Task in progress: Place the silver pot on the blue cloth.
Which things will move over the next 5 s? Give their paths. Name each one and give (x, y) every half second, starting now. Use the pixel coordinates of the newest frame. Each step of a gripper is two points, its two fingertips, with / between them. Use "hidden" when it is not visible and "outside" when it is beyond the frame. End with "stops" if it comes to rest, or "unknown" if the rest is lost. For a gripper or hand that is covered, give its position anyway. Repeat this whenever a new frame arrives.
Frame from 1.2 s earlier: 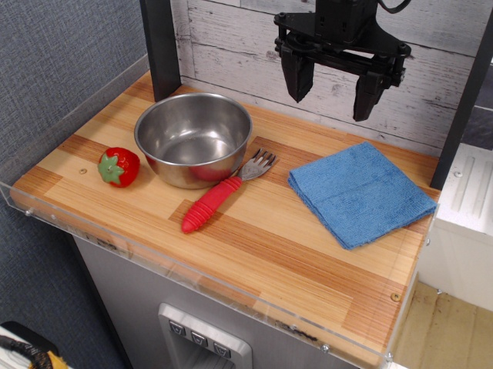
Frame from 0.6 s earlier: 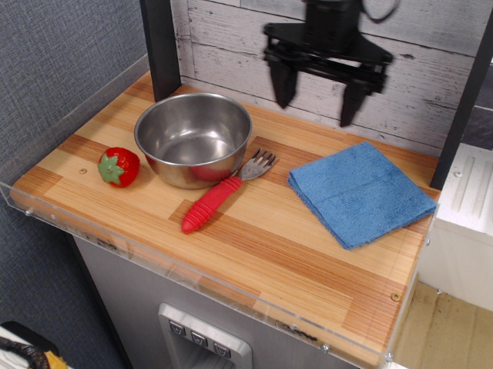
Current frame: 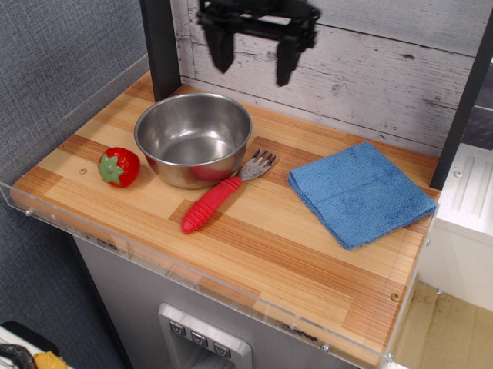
silver pot: (193, 140) (193, 140) (193, 140) (185, 145) (175, 152) (172, 156) (167, 129) (164, 70) (200, 45) (262, 66) (313, 123)
red toy strawberry: (119, 167) (119, 167) (119, 167) (114, 168) (107, 169) (102, 170) stops
black robot gripper: (223, 72)/(282, 85) (203, 106)/(260, 118) (199, 145)/(253, 157) (206, 161)/(241, 172) (215, 162)/(232, 171) (216, 157)/(229, 164) (209, 122)/(223, 128) (207, 58)/(221, 63) (245, 30)/(260, 37) (307, 58)/(323, 66) (357, 125)/(373, 135)

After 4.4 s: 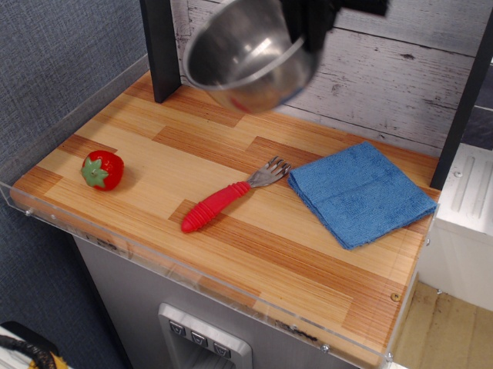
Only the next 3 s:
silver pot: (252, 55) (302, 112) (330, 154) (323, 175) (323, 181) stops
black robot gripper: (297, 45)/(313, 52) (347, 112)/(363, 121) (373, 166)/(389, 176) (365, 199)/(380, 209) (352, 211)/(381, 224) (342, 185)/(388, 203) (333, 159)/(396, 183)

